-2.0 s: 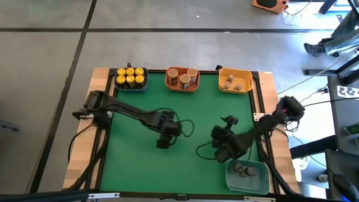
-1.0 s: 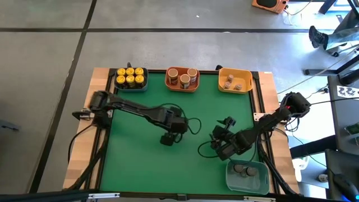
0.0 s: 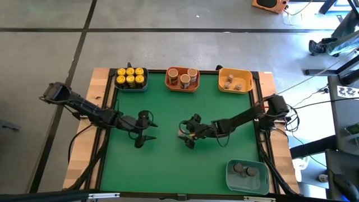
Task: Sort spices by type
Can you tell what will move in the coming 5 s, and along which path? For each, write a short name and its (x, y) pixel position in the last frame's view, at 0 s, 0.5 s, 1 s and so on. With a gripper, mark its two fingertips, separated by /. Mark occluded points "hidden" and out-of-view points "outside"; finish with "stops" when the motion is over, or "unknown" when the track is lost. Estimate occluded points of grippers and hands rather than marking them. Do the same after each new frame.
small pink spice jar: (181, 134) (181, 132) (188, 120) hidden hidden hidden hidden hidden hidden (223, 80) (223, 81)
robot's left gripper: (157, 128)/(156, 139) (160, 122)/(158, 134) (160, 120)/(158, 132) (160, 120)/(158, 132) (160, 120)/(158, 132) (160, 120)/(158, 132) (160, 120)/(158, 132) (160, 120)/(158, 131) (160, 120)/(159, 132) (158, 123)/(157, 127) (148, 119)/(148, 119)
robot's right gripper: (178, 137)/(182, 124) (177, 135)/(180, 126) (180, 127)/(182, 121) (206, 92)/(212, 88) (223, 78)/(229, 76) (221, 77)/(227, 76) (221, 76)/(227, 76) (220, 77)/(229, 77) (215, 75)/(226, 72) (196, 105)/(198, 100) (197, 121)/(197, 121)

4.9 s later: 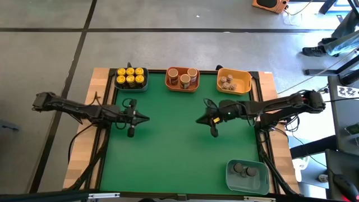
robot's left gripper: (150, 119)/(150, 120) (145, 117)/(145, 117) (144, 116)/(144, 116) (142, 115)/(142, 115) stops
robot's right gripper: (196, 122)/(196, 121) (210, 117)/(210, 117) (221, 114)/(221, 113) (225, 113)/(225, 112) stops

